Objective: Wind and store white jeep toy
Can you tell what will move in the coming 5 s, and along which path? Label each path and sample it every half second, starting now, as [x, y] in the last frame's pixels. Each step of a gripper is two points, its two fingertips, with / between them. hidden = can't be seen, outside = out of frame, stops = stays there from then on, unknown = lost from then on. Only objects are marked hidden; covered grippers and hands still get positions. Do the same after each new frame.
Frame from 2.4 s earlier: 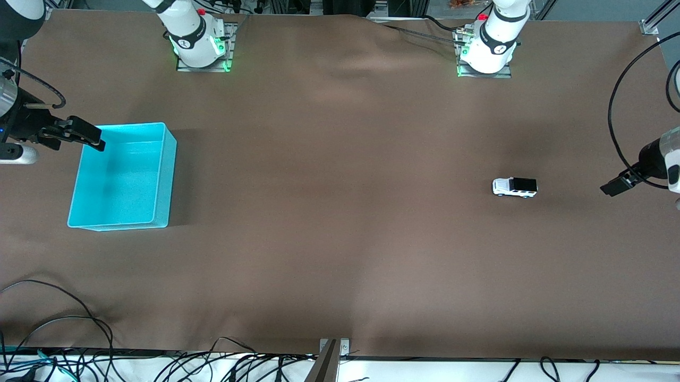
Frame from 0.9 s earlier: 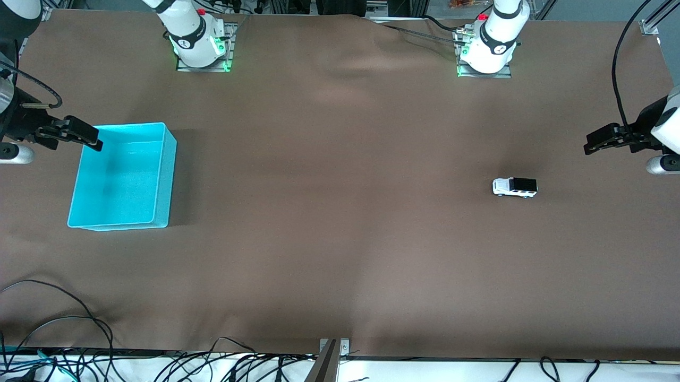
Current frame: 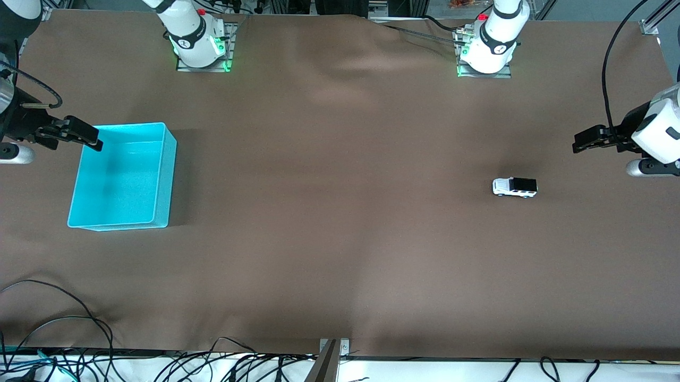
robot's left gripper: [576, 148]/[616, 148] [575, 148]/[616, 148] [573, 150]/[613, 147] [563, 164]/[594, 144] [549, 184]/[562, 154] [538, 196]/[538, 167] [525, 201]/[521, 175] [516, 197]/[515, 182] [498, 198]/[498, 184] [485, 196]/[484, 181] [498, 197]/[497, 183]

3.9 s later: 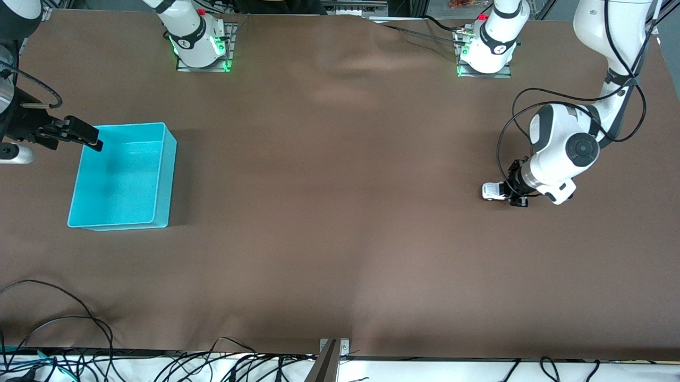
white toy jeep: [505, 191] [506, 191] [508, 191] [510, 191] [523, 191] [540, 192] [544, 192] [531, 191] [510, 189] [484, 187] [459, 185]
robot's left gripper: [506, 199]/[505, 185] [484, 196]/[484, 181] [493, 197]/[492, 182] [512, 198]/[510, 184] [524, 199]/[523, 184] [542, 199]/[541, 185] [552, 202]/[550, 185] [599, 204]/[599, 173] [614, 195]/[626, 165] [624, 187]/[651, 162] [628, 169]/[671, 161]

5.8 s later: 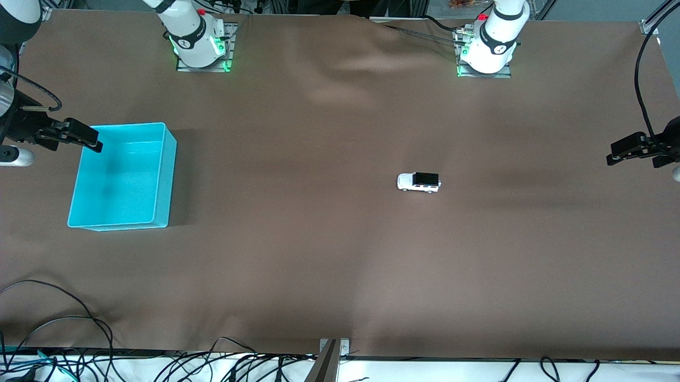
white toy jeep: [419, 183] [397, 181] [384, 180] [375, 179] stops
robot's left gripper: [610, 161]/[653, 163] [609, 160]/[651, 162] [608, 160]/[651, 162] [607, 159]/[649, 162] [607, 156]/[651, 159] [603, 152]/[646, 155] [603, 152]/[645, 155] [602, 153]/[644, 156] [607, 168]/[648, 171] [620, 168]/[664, 171] [613, 170]/[656, 173]
robot's right gripper: [58, 147]/[99, 149] [58, 147]/[98, 149] [58, 147]/[98, 149] [57, 147]/[97, 149] [52, 146]/[92, 149] [121, 151]/[157, 158] [199, 146]/[227, 164] [264, 156]/[282, 179] [306, 159]/[313, 188] [347, 156]/[345, 184] [371, 157]/[369, 184]

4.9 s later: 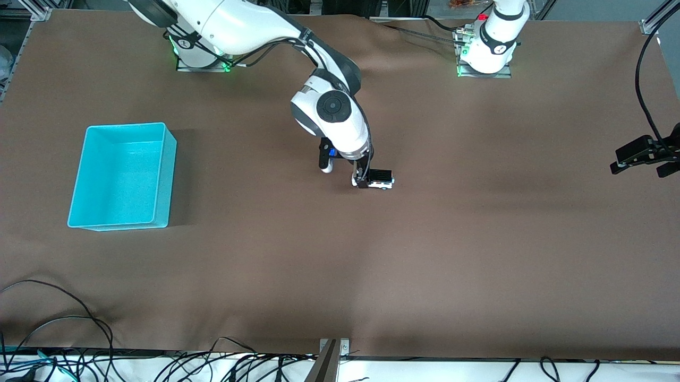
white toy jeep: [373, 179] [373, 179] [373, 179] [373, 180] [373, 180] [370, 183] [357, 192] [319, 213] [267, 221] [218, 225] [186, 212]
robot's left gripper: [614, 170]/[657, 173] [613, 168]/[657, 171] [602, 166]/[645, 170] [589, 165]/[631, 166] [573, 156]/[615, 156] [564, 157]/[605, 156] [567, 158]/[608, 157] stops
robot's right gripper: [369, 156]/[367, 183] [371, 168]/[369, 194] [374, 170]/[372, 195] [377, 166]/[376, 191] [374, 169]/[374, 193] [374, 178]/[373, 192] [364, 187]/[362, 202] [324, 210]/[319, 227] [278, 214]/[274, 233] [219, 222]/[213, 242] [195, 199]/[195, 220]

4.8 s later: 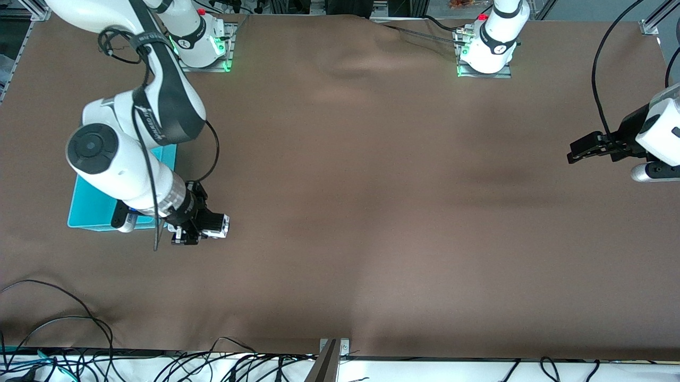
white toy jeep: [200, 223] [164, 195] [133, 170] [118, 161] [121, 161] [128, 164] stops
robot's right gripper: [206, 216]/[202, 236] [167, 181]/[170, 200] [134, 161]/[144, 176] [117, 154]/[129, 166] [113, 151]/[128, 157] [125, 161]/[140, 164] [125, 164]/[139, 167] [115, 164]/[138, 171] [88, 162]/[114, 170] [56, 145]/[85, 154] [33, 118]/[68, 127]

